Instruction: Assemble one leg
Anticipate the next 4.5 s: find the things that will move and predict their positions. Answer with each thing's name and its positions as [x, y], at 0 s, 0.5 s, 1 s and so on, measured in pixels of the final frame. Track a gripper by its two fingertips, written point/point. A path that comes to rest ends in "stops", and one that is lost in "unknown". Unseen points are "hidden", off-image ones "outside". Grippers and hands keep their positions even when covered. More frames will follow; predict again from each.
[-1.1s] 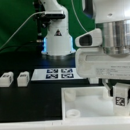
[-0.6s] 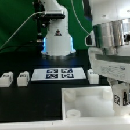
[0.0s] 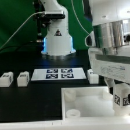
white table leg with marker tags: [122, 100] [122, 100] [122, 100] [123, 100] [120, 100] [115, 100] [114, 99] [115, 99] stops
white square tabletop with corner sockets: [95, 103] [95, 103] [95, 103] [95, 103] [93, 102] [90, 101] [90, 101] [91, 101] stops
gripper: [115, 95]/outside [113, 95]/outside [110, 97]/outside [113, 97]/outside [113, 97]/[127, 97] [108, 96]/[121, 98] [106, 96]/[124, 98] [108, 79]/outside stops

